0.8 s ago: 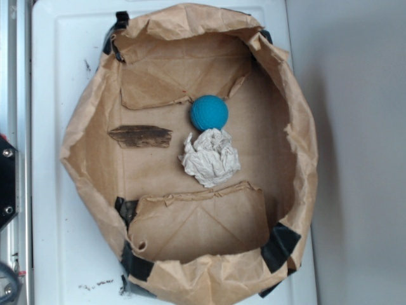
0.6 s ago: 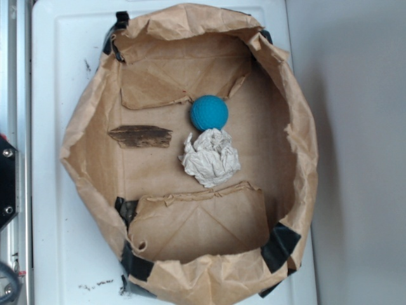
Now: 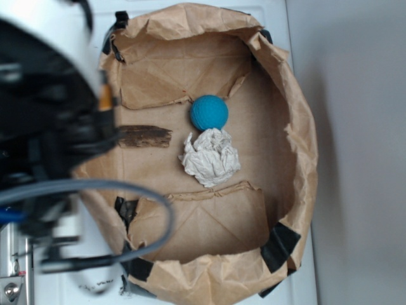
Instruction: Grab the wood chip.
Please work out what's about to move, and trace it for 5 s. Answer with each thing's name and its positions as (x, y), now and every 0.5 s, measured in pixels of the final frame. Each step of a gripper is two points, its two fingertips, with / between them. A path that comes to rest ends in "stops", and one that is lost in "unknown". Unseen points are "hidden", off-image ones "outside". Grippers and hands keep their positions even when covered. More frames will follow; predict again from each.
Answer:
crumpled white paper: (211, 158) (211, 158) (211, 158) (211, 158) (211, 158) (211, 158) (211, 158) (219, 155) (217, 157) (214, 159) (214, 159)
black robot gripper: (63, 108)/(63, 175) (206, 97)/(199, 159) (203, 89)/(197, 146) (200, 81)/(194, 133) (160, 105)/(155, 154) (160, 105)/(155, 154) (178, 97)/(175, 147) (207, 88)/(198, 132) (175, 95)/(168, 143) (136, 106)/(131, 156) (136, 112)/(132, 158)

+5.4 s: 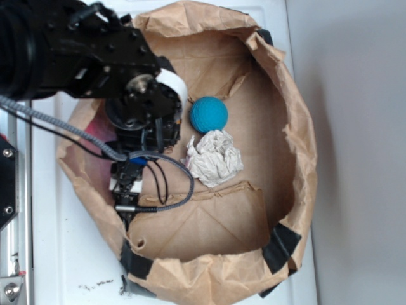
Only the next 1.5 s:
black robot gripper: (147, 119)/(143, 161) (164, 124)/(162, 157) (165, 133)/(162, 151) (163, 135)/(160, 153)

